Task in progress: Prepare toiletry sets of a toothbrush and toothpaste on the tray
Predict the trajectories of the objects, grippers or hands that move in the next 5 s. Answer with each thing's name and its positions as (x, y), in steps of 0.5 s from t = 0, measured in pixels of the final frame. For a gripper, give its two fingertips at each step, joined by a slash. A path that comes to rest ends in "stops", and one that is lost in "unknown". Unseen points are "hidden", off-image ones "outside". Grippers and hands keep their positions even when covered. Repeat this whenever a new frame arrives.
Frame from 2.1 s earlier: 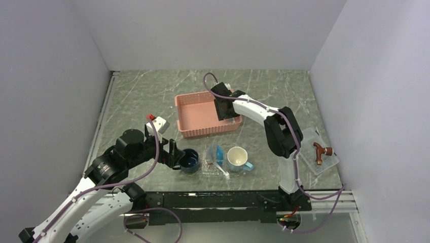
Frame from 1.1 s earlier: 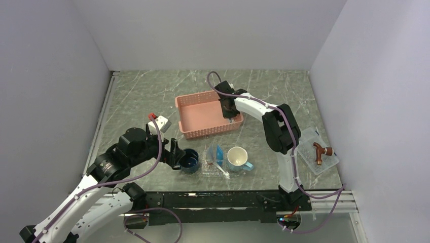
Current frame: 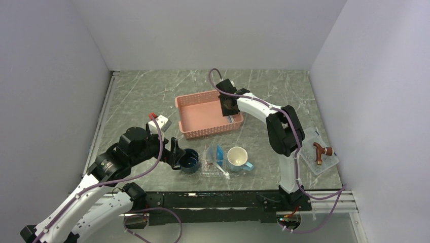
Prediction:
light blue toothbrush: (228, 109) (228, 109) (228, 109) (226, 109) (221, 106) (220, 100) (221, 119) (219, 154) (212, 177) (204, 184) (197, 183)
robot's left gripper: (168, 141)/(185, 151) (168, 141)/(185, 151) (168, 141)/(184, 151) (168, 141)/(184, 151) (168, 141)/(184, 151) (168, 141)/(184, 151) (173, 143)/(186, 157) (183, 152)/(189, 170) (183, 157)/(186, 177) (184, 161)/(185, 180) (183, 168)/(182, 181)
robot's right gripper: (226, 115)/(230, 114) (225, 118)/(229, 118) (224, 120)/(226, 120) (223, 120)/(225, 120) (221, 112)/(222, 112) (221, 103)/(223, 103) (224, 122)/(225, 121) (224, 160)/(225, 158) (219, 186)/(219, 185) (211, 191)/(210, 189) (205, 189)/(204, 188)

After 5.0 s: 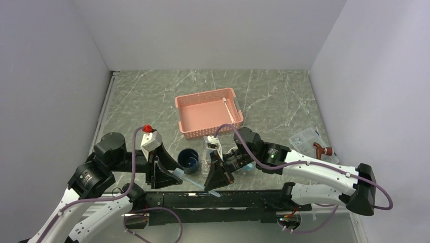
light blue toothbrush: (197, 183) (196, 184) (195, 182) (192, 172) (191, 166) (194, 164) (201, 161) (205, 162) (207, 162) stops
robot's left gripper: (182, 168)/(182, 181) (181, 174)/(181, 177) (182, 172)/(182, 175) (180, 161)/(181, 163) (180, 160)/(182, 162) (189, 157)/(191, 159) (192, 153)/(194, 155) (195, 155)/(198, 157) (198, 157)/(200, 158) stops
robot's right gripper: (204, 189)/(204, 188) (203, 190)/(203, 189) (205, 188)/(205, 180) (216, 167)/(220, 159) (217, 164)/(222, 157) (218, 164)/(223, 157) (220, 164)/(225, 157) stops

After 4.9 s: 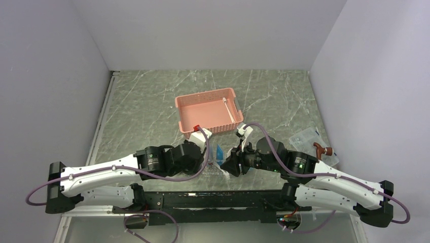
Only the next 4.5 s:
robot's left gripper: (200, 157)/(203, 159) (201, 157)/(204, 159) (201, 158)/(204, 159) (201, 159)/(204, 160) (199, 160)/(204, 163) (196, 160)/(203, 164) (186, 150)/(204, 162) (166, 136)/(186, 144) (149, 128)/(171, 133) (136, 122)/(158, 124)
robot's right gripper: (221, 166)/(226, 159) (221, 166)/(226, 159) (221, 166)/(226, 160) (220, 166)/(226, 160) (220, 166)/(226, 160) (221, 165)/(227, 159) (223, 157)/(233, 150) (236, 134)/(252, 131) (258, 118)/(275, 120) (270, 112)/(289, 117)

